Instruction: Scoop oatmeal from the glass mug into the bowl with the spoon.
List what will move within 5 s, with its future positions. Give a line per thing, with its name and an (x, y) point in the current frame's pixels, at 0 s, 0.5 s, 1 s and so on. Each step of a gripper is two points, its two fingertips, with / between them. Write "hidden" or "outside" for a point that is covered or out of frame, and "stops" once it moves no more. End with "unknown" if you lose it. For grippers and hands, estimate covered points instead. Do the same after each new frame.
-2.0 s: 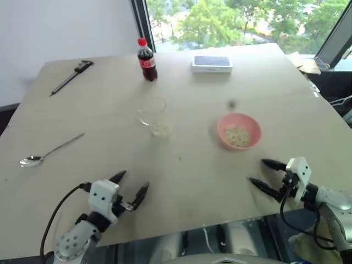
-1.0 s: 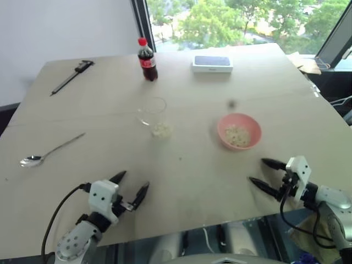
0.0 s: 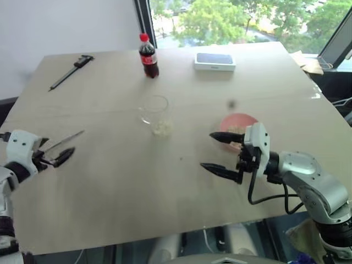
metal spoon: (49, 149) (45, 155) (40, 161) (39, 163) (47, 152) (57, 114) (99, 76) (135, 71) (158, 74) (153, 72) (154, 69)
glass mug: (157, 116) (152, 118) (146, 120) (146, 120) (153, 118) stops
left gripper: (49, 139)/(75, 147) (44, 150)/(60, 155) (38, 161)/(45, 163) (37, 165)/(40, 166) (47, 151)/(50, 151) (57, 112)/(60, 112) (98, 74)/(102, 75) (135, 68)/(138, 70) (159, 70)/(162, 74) (155, 68)/(158, 71) (153, 65)/(157, 69)
right gripper: (209, 135)/(200, 164) (216, 130)/(205, 157) (222, 125)/(210, 151) (225, 124)/(212, 149) (222, 125)/(209, 149) (217, 115)/(205, 139) (208, 82)/(191, 99) (195, 56)/(181, 61) (181, 36)/(175, 34) (179, 47)/(174, 46) (180, 52)/(178, 51)

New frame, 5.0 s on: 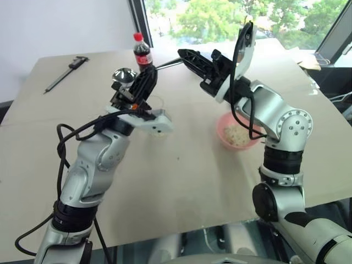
metal spoon: (154, 69) (158, 70) (191, 63) (202, 59) (208, 57) (210, 56) (196, 74) (184, 91) (179, 106) (189, 94) (199, 92)
glass mug: (153, 117) (153, 117) (153, 117) (153, 117) (154, 117) (151, 118) (160, 109) (168, 101) (170, 103) (174, 104) (178, 104)
left gripper: (153, 65)/(157, 69) (152, 68)/(163, 83) (80, 94)/(103, 102) (116, 123)/(131, 128) (127, 107)/(140, 115) (136, 104)/(137, 111) (148, 91)/(149, 96) (159, 78)/(159, 84) (164, 80)/(164, 85) (168, 80)/(168, 85) (171, 83)/(170, 88)
right gripper: (180, 52)/(178, 51) (181, 52)/(179, 51) (214, 47)/(212, 47) (223, 43)/(221, 43) (230, 41)/(229, 41) (232, 39)/(230, 40) (211, 56)/(210, 57) (190, 75)/(189, 78) (184, 91)/(183, 94) (199, 76)/(197, 78) (215, 75)/(214, 76)

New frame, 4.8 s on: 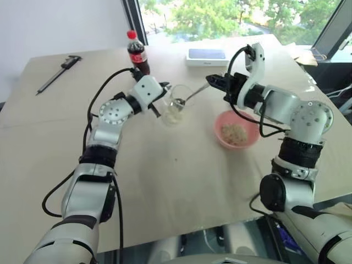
metal spoon: (193, 95) (208, 89) (221, 87) (246, 94) (263, 107) (254, 101) (224, 79) (183, 89) (172, 112) (173, 116) (174, 118)
glass mug: (175, 105) (183, 103) (184, 104) (179, 103) (172, 102) (170, 104) (168, 110) (167, 114) (166, 116) (166, 118) (168, 119)
left gripper: (169, 82)/(169, 87) (173, 83)/(173, 88) (174, 84)/(173, 89) (166, 85)/(167, 90) (157, 87)/(159, 92) (153, 92)/(156, 96) (151, 97)/(154, 101) (149, 101)/(151, 105) (146, 102)/(151, 107) (140, 103)/(154, 113) (130, 115)/(151, 124)
right gripper: (207, 76)/(206, 78) (227, 73)/(225, 75) (243, 74)/(241, 75) (269, 81)/(268, 82) (281, 92)/(280, 93) (267, 84)/(265, 85) (242, 58)/(240, 59) (201, 61)/(198, 62) (191, 64)/(185, 66) (202, 56)/(195, 58) (226, 65)/(217, 69)

